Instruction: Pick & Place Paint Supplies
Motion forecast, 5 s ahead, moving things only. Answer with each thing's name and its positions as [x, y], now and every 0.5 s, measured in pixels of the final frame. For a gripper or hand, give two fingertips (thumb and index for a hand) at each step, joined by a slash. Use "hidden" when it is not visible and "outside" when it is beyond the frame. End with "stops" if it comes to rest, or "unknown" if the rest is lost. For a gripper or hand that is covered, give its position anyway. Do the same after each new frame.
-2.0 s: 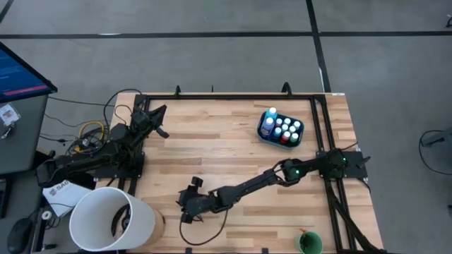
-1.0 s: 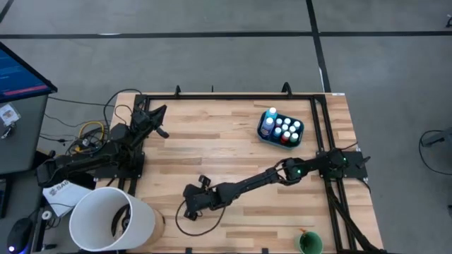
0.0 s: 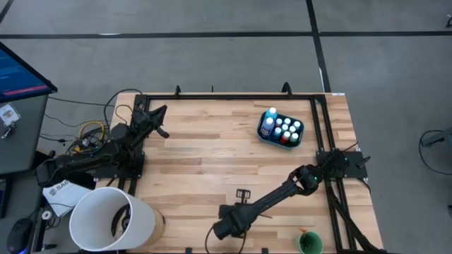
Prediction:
thin dark paintbrush: [251, 213] [251, 213] [251, 213] [251, 213] [251, 213] [251, 213] hidden [305, 229] [305, 237] [305, 243] [305, 243]
right gripper: [239, 212]/[239, 210] [240, 212]/[240, 210] [239, 214]/[239, 208] [239, 214]/[239, 209] [238, 213]/[238, 210] [240, 213]/[240, 211] [246, 214]/[246, 212] [276, 220]/[276, 218] [294, 234]/[294, 233] [295, 243]/[295, 242] [296, 245]/[296, 244]

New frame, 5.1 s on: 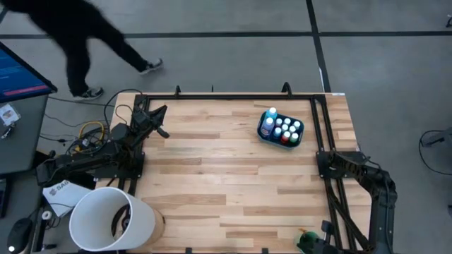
right gripper: [297, 246]/[297, 244] [294, 248]/[295, 238] [262, 202]/[262, 201] [250, 189]/[250, 187] [264, 174]/[264, 173] [283, 158]/[283, 157] [295, 151]/[295, 150] [294, 160]/[294, 158] [291, 169]/[291, 168] [289, 173]/[289, 171] [289, 173]/[289, 171]

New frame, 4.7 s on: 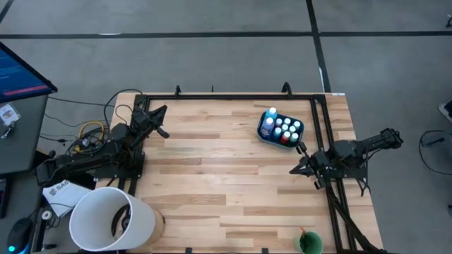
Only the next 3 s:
hand on the right: outside outside outside [427, 37]/[420, 36] [424, 69]/[416, 67] [421, 108]/[412, 106] [420, 132]/[409, 129]

